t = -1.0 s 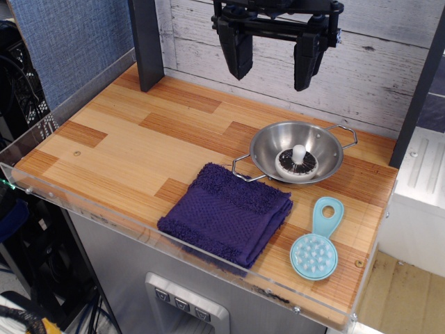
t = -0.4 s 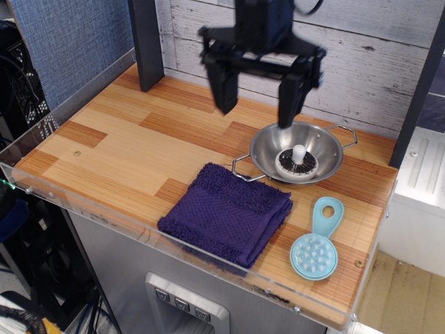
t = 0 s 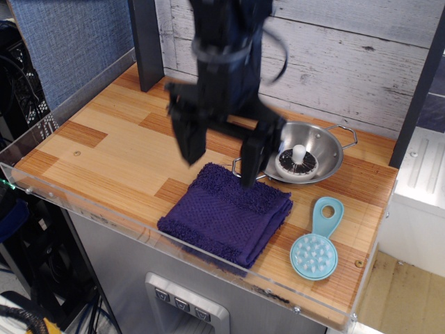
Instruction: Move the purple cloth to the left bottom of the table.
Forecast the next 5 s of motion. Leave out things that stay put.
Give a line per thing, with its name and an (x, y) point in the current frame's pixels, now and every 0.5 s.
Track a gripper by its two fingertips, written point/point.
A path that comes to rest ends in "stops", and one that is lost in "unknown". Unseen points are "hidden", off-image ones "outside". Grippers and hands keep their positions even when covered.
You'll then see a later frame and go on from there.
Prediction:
purple cloth: (227, 215) (227, 215) (227, 215) (227, 215) (227, 215) (227, 215) (206, 204) (155, 186) (111, 170) (96, 165) (87, 161)
black robot gripper: (192, 164)/(247, 186) (191, 192)/(244, 214) (197, 208)/(248, 230) (199, 219)/(245, 242) (200, 221)/(245, 244) (200, 220)/(244, 243) (179, 207)/(222, 229) (129, 191)/(170, 208) (88, 175)/(127, 189) (72, 168)/(110, 181) (62, 164)/(99, 177)

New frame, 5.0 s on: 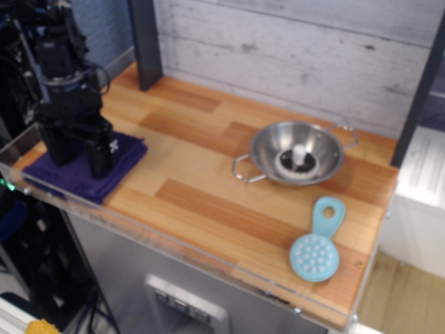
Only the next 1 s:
black robot gripper: (62, 164)/(99, 177) (63, 145)/(104, 157) (40, 117)/(83, 127)

